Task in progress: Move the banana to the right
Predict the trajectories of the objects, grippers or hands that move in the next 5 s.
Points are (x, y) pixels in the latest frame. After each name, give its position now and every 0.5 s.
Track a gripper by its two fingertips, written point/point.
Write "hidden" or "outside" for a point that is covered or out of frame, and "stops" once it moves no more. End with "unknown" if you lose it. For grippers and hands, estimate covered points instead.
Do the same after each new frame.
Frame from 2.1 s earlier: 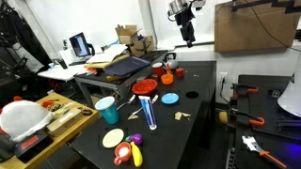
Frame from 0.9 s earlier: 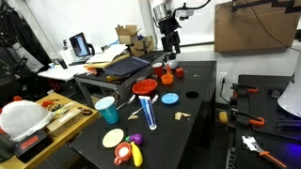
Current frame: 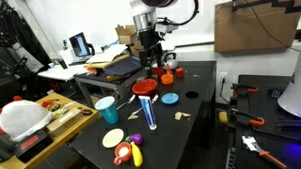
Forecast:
gripper: (159, 67)/(150, 74) (142, 77)/(129, 85) (126, 90)/(108, 100) (123, 102)/(102, 114) (127, 109)/(107, 122) (135, 121)/(115, 134) (141, 130)/(119, 145) (151, 139)/(131, 156) (156, 150)/outside (150, 150)/(129, 167) (146, 150)/(127, 166)

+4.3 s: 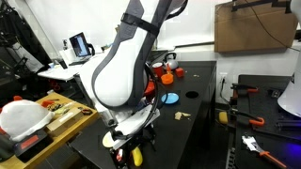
yellow toy banana: (137, 154) (136, 155) (134, 155) (130, 152) (127, 144) (126, 133) (128, 122) (131, 108) (135, 99) (144, 90) (154, 84)
red teacup with white contents: (123, 153) (122, 152) (122, 152) (117, 153) (114, 152) stops
blue and white toothpaste tube: (148, 112) (145, 113) (142, 113) hidden (128, 121) stops
silver fork: (145, 106) (145, 106) (145, 106) (143, 105) (154, 117) (161, 123) stops
gripper: (152, 151)/outside (147, 149)/(126, 166) (141, 154)/(129, 165) (134, 154)/(128, 158) (130, 145)/(124, 149) (129, 135)/(123, 139) (132, 124)/(126, 127) (134, 111)/(128, 113) (138, 101)/(133, 103) (147, 92)/(142, 94) (158, 85)/(154, 86)

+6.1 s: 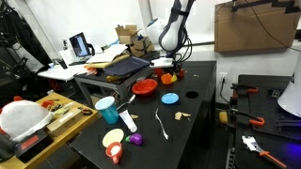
yellow toy banana: (174, 77) (179, 74) (182, 74) (183, 76) stops
gripper: (177, 77)/(174, 77) (182, 74)/(179, 74) (187, 74)/(184, 74) (191, 76)/(186, 76) (188, 72)/(176, 74) (177, 68)/(164, 69) (170, 64)/(156, 66) (164, 59)/(149, 61) (161, 56)/(145, 59) (159, 51)/(144, 54) (160, 46)/(147, 49)

